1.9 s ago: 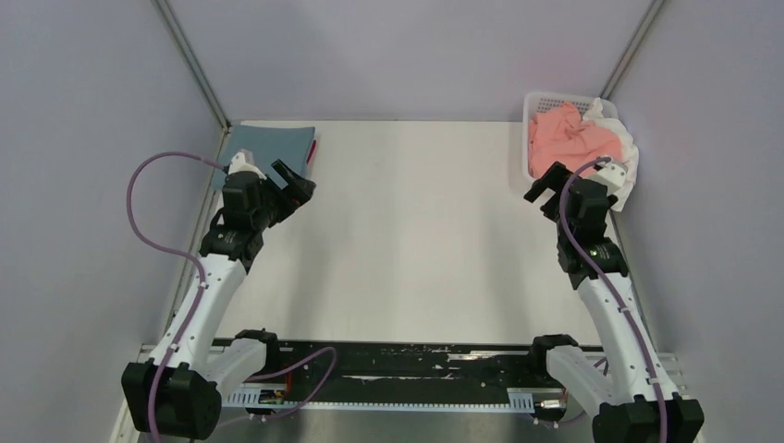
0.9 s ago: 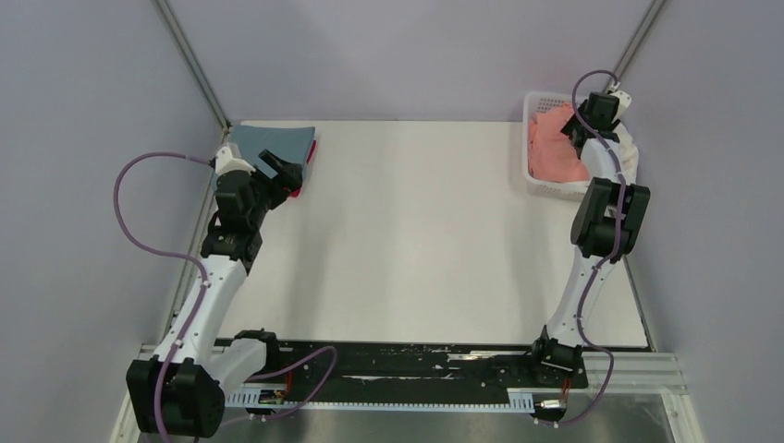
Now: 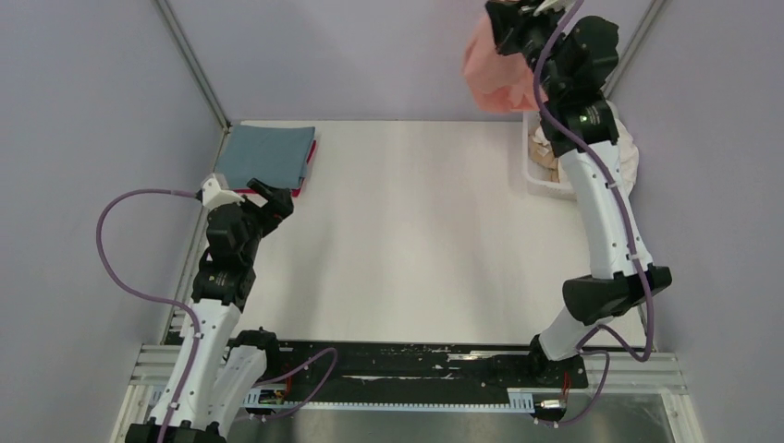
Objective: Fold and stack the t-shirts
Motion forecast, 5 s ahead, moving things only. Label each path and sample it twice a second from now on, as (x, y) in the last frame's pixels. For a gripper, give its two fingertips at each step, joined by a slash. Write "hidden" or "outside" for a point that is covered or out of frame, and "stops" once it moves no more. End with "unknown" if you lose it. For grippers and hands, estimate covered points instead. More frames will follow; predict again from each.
salmon pink t-shirt: (507, 64) (395, 158) (407, 213) (416, 257) (416, 257) (416, 255) (416, 255) (398, 241) (394, 207) (407, 222) (403, 246)
robot's left gripper: (261, 209)/(287, 189) (260, 227)/(285, 205) (282, 250)/(305, 229) (321, 275)/(343, 258) (334, 270)/(334, 270) (330, 258)/(330, 258) (329, 258)/(329, 258) (317, 237)/(317, 237) (279, 172)/(279, 172) (207, 156)/(207, 156) (205, 151)/(205, 151)
robot's right gripper: (496, 3)/(498, 2) (440, 90)/(442, 89) (479, 201)/(515, 208) (476, 207)/(511, 218) (445, 233)/(478, 237) (413, 262)/(436, 259) (430, 263)/(434, 263) (480, 223)/(481, 224) (518, 150)/(521, 150) (584, 132)/(586, 131) (591, 141)/(593, 140)

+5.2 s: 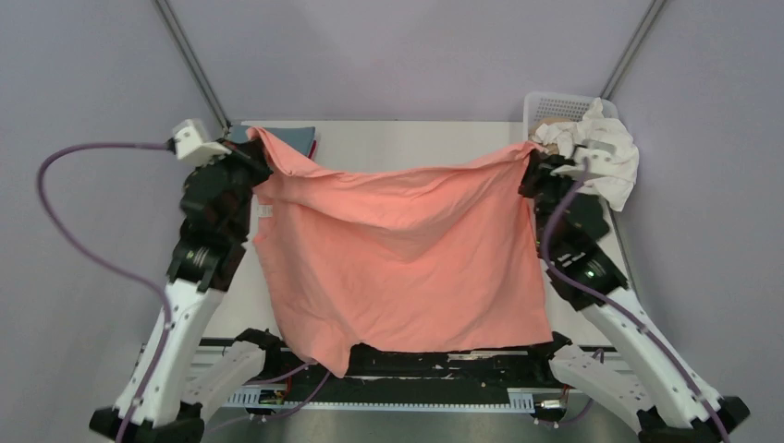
salmon pink t-shirt: (399, 256) (399, 266) (399, 266) (399, 264) (391, 248) (391, 247) (391, 247) (395, 242) (404, 235) stops
robot's left gripper: (259, 138)/(259, 138) (288, 204)/(317, 189) (316, 218)/(344, 204) (324, 208)/(351, 196) (336, 162)/(361, 150) (344, 148)/(368, 138) (309, 199)/(339, 187) (313, 241)/(341, 226) (324, 264)/(350, 246) (316, 228)/(344, 212) (339, 281)/(373, 280)
robot's right gripper: (533, 151)/(536, 151) (501, 179)/(536, 193) (460, 204)/(491, 208) (455, 231)/(485, 239) (463, 234)/(494, 243) (466, 229)/(498, 239) (461, 195)/(492, 205) (460, 182)/(490, 193) (462, 163)/(490, 174) (461, 164)/(492, 172) (498, 211)/(531, 227)

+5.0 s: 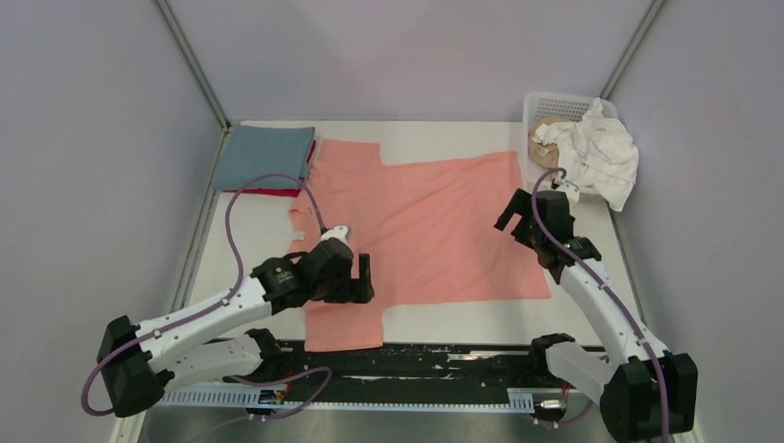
salmon pink t-shirt: (405, 235) (405, 235) (405, 235) (405, 235) (405, 235) (407, 240) (411, 242) (413, 229) (412, 220) stops
robot's left gripper: (339, 291)/(372, 292) (322, 344)/(345, 343) (335, 343)/(335, 343) (340, 327)/(340, 327) (341, 323)/(341, 323) (342, 343)/(342, 343) (353, 314)/(353, 314) (345, 254)/(345, 254) (339, 232)/(339, 232) (326, 212)/(355, 200) (332, 239)/(360, 227)
robot's right gripper: (501, 218)/(534, 236) (512, 233)/(543, 254) (517, 249)/(546, 274) (520, 280)/(537, 304) (527, 285)/(528, 287) (536, 275)/(537, 276) (528, 285)/(529, 286) (524, 248)/(525, 249) (520, 228)/(521, 229) (512, 209)/(532, 224) (479, 215)/(509, 231)

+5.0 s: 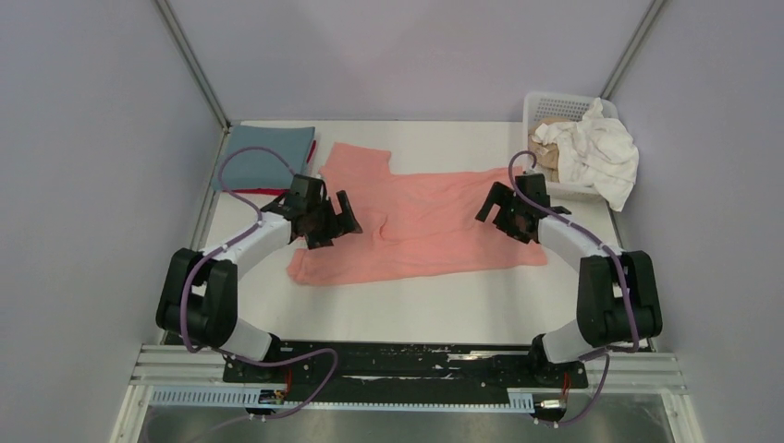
salmon pink t-shirt: (412, 220) (413, 239) (414, 264) (413, 273) (412, 274) (412, 274) (412, 274) (412, 275) (412, 276) stops
robot's left gripper: (333, 242)/(361, 230) (337, 262)/(362, 248) (332, 295)/(357, 279) (322, 306)/(347, 289) (323, 190)/(354, 177) (338, 174)/(366, 166) (346, 179)/(367, 175) (353, 183)/(353, 183) (358, 200)/(358, 200) (356, 206)/(356, 206) (353, 213)/(353, 213)
robot's right gripper: (477, 217)/(507, 232) (478, 239)/(507, 257) (484, 274)/(510, 298) (493, 274)/(520, 299) (511, 224)/(542, 246) (519, 220)/(552, 240) (518, 220)/(550, 239) (522, 214)/(553, 234) (516, 209)/(540, 224) (531, 225)/(537, 228) (535, 218)/(536, 219)

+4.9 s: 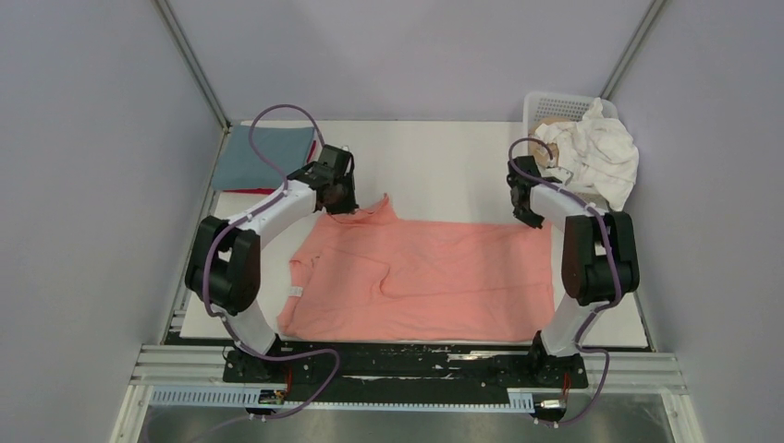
salmon pink t-shirt: (413, 279) (420, 285) (421, 292) (420, 295) (424, 293) (431, 273) (426, 247) (416, 240) (412, 221) stops
robot's left gripper: (354, 210)/(354, 210) (345, 241)/(345, 241) (331, 257)/(331, 257) (316, 309)/(343, 302) (339, 284)/(368, 275) (371, 242)/(394, 226) (378, 191)/(399, 176) (399, 171)/(415, 152) (401, 147)/(410, 124) (397, 140)/(420, 125) (366, 283)/(397, 283)
robot's right gripper: (534, 223)/(536, 224) (535, 227)/(537, 228) (544, 235)/(546, 236) (537, 253)/(569, 275) (478, 246)/(510, 257) (462, 250)/(492, 258) (449, 239)/(475, 247) (418, 287)/(444, 291) (388, 284)/(417, 285) (440, 259)/(472, 265) (458, 293)/(483, 298)

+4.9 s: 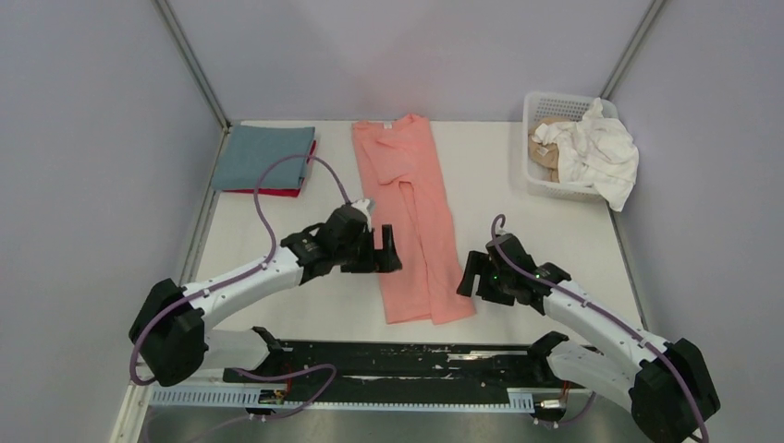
salmon pink t-shirt: (412, 221) (412, 221) (410, 221) (408, 233) (406, 211) (404, 199) stops
robot's left gripper: (371, 266)/(402, 266) (379, 314)/(397, 314) (401, 316)/(401, 316) (391, 335)/(391, 335) (390, 276)/(390, 276) (379, 223)/(379, 223) (372, 208)/(372, 208) (356, 203)/(381, 191) (354, 245)/(380, 233) (368, 254)/(380, 247) (377, 255)/(377, 255)
robot's right gripper: (459, 291)/(485, 297) (464, 304)/(477, 307) (463, 310)/(464, 310) (460, 322)/(461, 322) (442, 262)/(443, 262) (439, 205)/(440, 206) (437, 194)/(438, 194) (422, 180)/(449, 190) (429, 221)/(458, 229) (439, 234)/(459, 241) (447, 249)/(448, 249)

